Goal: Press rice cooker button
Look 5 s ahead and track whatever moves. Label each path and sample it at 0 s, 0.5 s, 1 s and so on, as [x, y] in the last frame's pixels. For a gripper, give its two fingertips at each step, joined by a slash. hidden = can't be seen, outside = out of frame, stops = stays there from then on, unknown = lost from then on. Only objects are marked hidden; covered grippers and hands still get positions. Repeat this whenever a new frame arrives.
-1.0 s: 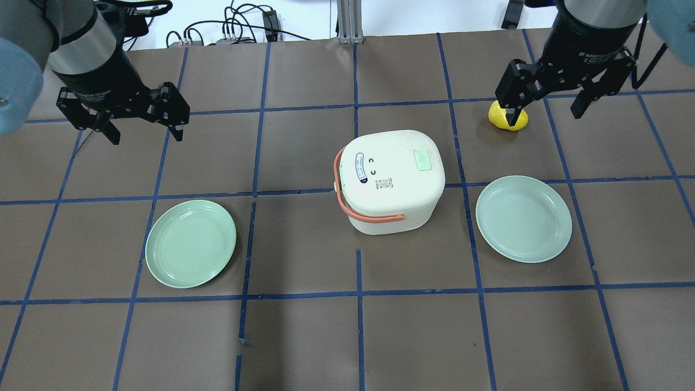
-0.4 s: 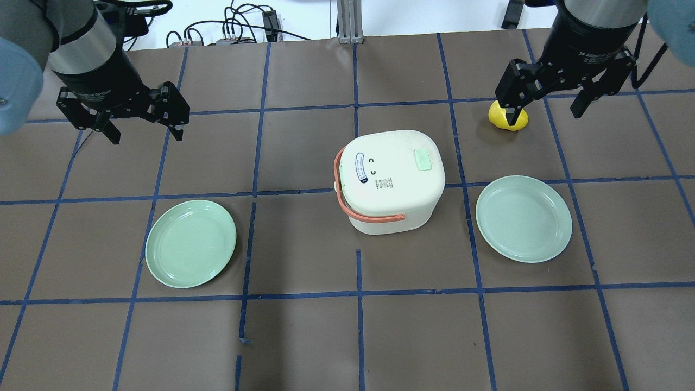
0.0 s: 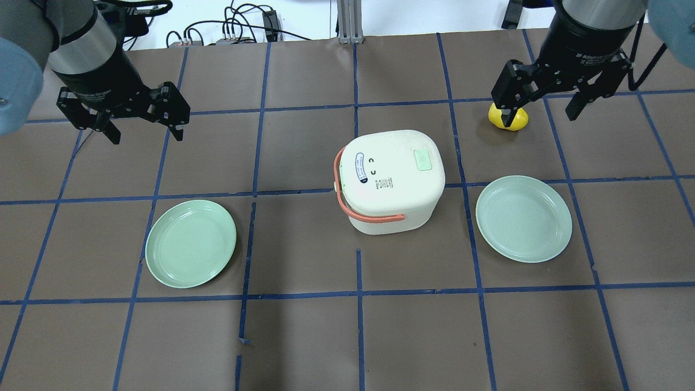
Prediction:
robot's right gripper: [508, 122]/[568, 116] [501, 127]/[560, 122] [497, 128]/[556, 124] [452, 123]/[505, 120] [433, 136]/[451, 135] [426, 147]/[429, 147] [426, 155]/[429, 154] [424, 152]/[427, 152] stops

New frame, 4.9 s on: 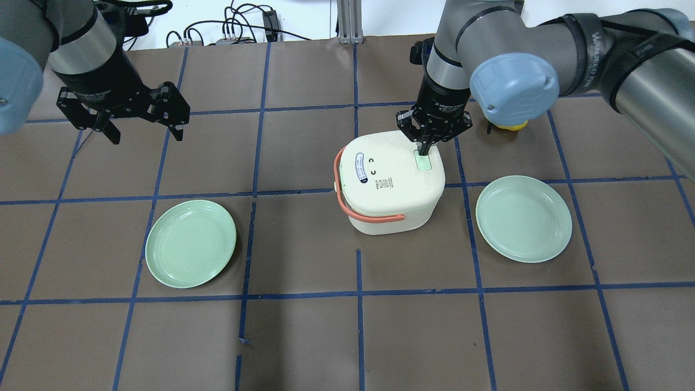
white rice cooker lid: [392, 171] [392, 172] [393, 170] [393, 167] [371, 155] [347, 148] stops
robot's right gripper: [422, 151]/[425, 151] [422, 152]/[425, 152] [421, 154]/[424, 154] [423, 148]/[428, 148] [431, 117]/[447, 117] [461, 91]/[510, 86] [493, 95]/[548, 87] [493, 101]/[554, 92] [485, 104]/[545, 98] [481, 111]/[542, 106] [481, 123]/[541, 118]

